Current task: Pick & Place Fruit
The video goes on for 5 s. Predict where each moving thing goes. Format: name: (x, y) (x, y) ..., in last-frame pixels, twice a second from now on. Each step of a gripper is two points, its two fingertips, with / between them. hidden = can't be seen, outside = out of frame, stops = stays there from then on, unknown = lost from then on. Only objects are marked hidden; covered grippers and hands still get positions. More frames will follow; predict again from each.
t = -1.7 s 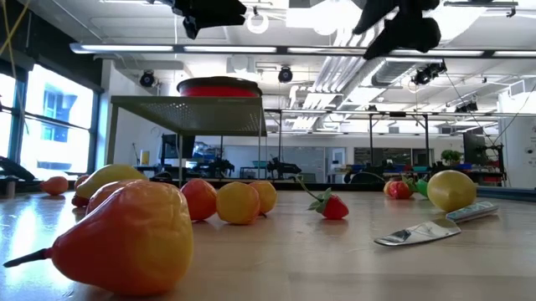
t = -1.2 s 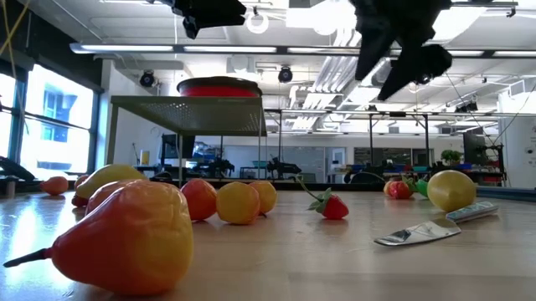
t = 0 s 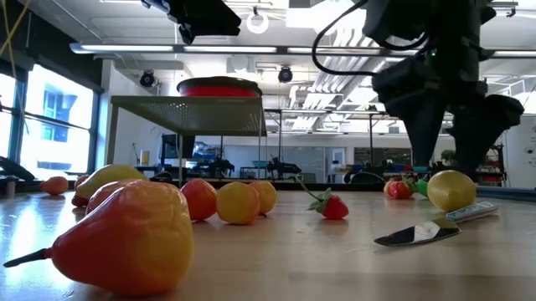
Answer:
yellow lemon: (451, 191) (451, 191) (452, 191) (453, 191) (456, 191) (457, 191) (414, 136) (371, 82) (339, 29) (330, 8) (327, 8)
robot's left gripper: (240, 34)/(241, 25) (238, 36)/(239, 28) (238, 38)/(239, 30) (238, 37)/(239, 29) (238, 37)/(239, 29) (238, 37)/(239, 29) (241, 32)/(242, 24) (244, 26)/(245, 17) (246, 21)/(247, 12) (246, 23)/(248, 13) (244, 20)/(244, 6)
robot's right gripper: (425, 168)/(464, 178) (427, 187)/(470, 199) (426, 209)/(469, 218) (432, 208)/(467, 216) (435, 208)/(466, 215) (439, 208)/(466, 215) (404, 156)/(424, 171) (356, 85)/(368, 105) (318, 6)/(323, 31) outside/(321, 22) outside/(320, 17)

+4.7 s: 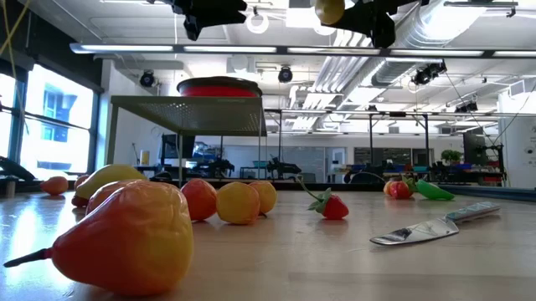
yellow lemon: (330, 8) (326, 7) (314, 9) (289, 16) (252, 32) (244, 62) hidden hidden hidden hidden hidden
robot's left gripper: (246, 19)/(247, 8) (240, 32)/(240, 21) (210, 24)/(210, 17) (165, 13)/(164, 8) (147, 13)/(145, 8) (147, 16)/(145, 11) (147, 17)/(144, 12) (147, 17)/(144, 12) (147, 17)/(144, 12) (145, 25)/(143, 21) (145, 27)/(142, 22)
robot's right gripper: outside/(321, 22) outside/(318, 16) (308, 4)/(316, 22) (280, 15)/(288, 31) (238, 26)/(249, 37) (231, 57)/(242, 63) (239, 71)/(250, 77) (238, 73)/(249, 79) (255, 46)/(258, 53) (317, 12)/(317, 14) (352, 46)/(353, 48)

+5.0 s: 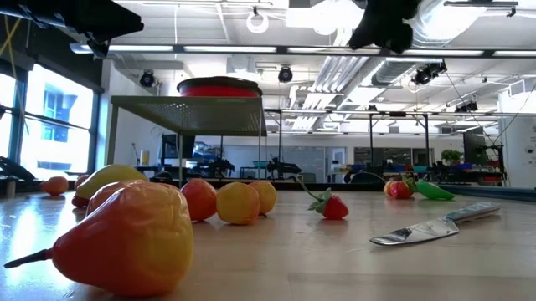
robot's left gripper: (145, 27)/(142, 22) (144, 28)/(142, 22) (138, 38)/(135, 31) (138, 39)/(135, 32) (136, 37)/(134, 30) (134, 43)/(131, 36) stops
robot's right gripper: (352, 46)/(353, 48) (372, 28)/(371, 31) (387, 15)/(386, 17) (351, 30)/(350, 32) (313, 11)/(312, 13) (310, 22)/(305, 35) (315, 61)/(302, 85) (311, 151)/(299, 160) (305, 170)/(294, 176) (302, 203)/(292, 205) (296, 201)/(291, 202)

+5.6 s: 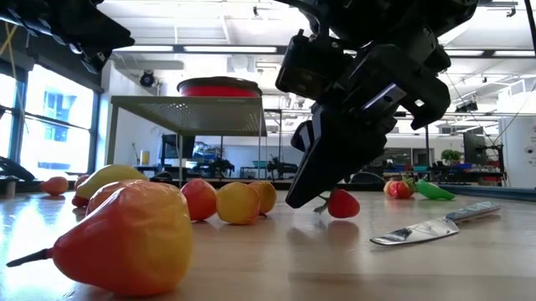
strawberry with long green stem: (340, 203) (312, 140) (291, 96) (283, 107) (277, 98) (270, 64) (263, 30) (258, 30) (254, 51) (250, 73) hidden
robot's right gripper: (293, 201)/(293, 201) (277, 135)/(277, 135) (259, 87)/(259, 88) (256, 99)/(256, 99) (247, 94)/(247, 94) (244, 13)/(244, 14) (257, 12)/(257, 12) (240, 15)/(240, 15) (244, 50)/(244, 50) (245, 60)/(245, 60) (242, 67)/(242, 67)

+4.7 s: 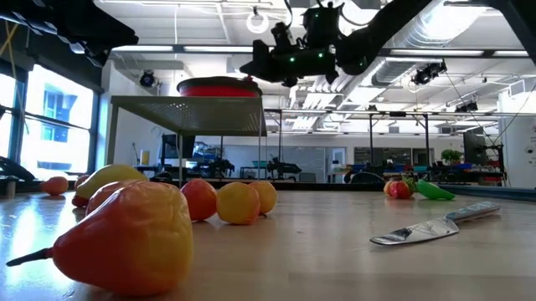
robot's right gripper: (242, 67)/(242, 67) (242, 67)/(243, 68) (241, 67)/(246, 71) (265, 41)/(267, 44) (319, 54)/(320, 56) (349, 70)/(349, 70) (353, 82)/(353, 82) (428, 94)/(428, 94) outside outside outside

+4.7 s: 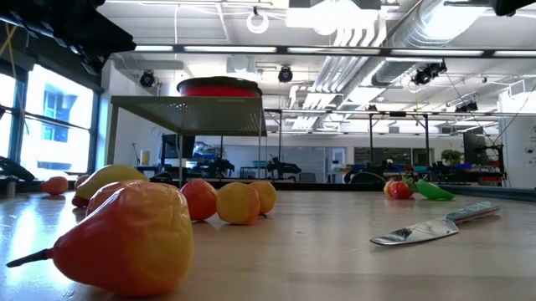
red strawberry: hidden hidden hidden hidden hidden hidden hidden hidden hidden (534, 191) (439, 145)
robot's right gripper: outside outside outside outside outside outside outside outside outside outside (419, 150)/(416, 168)

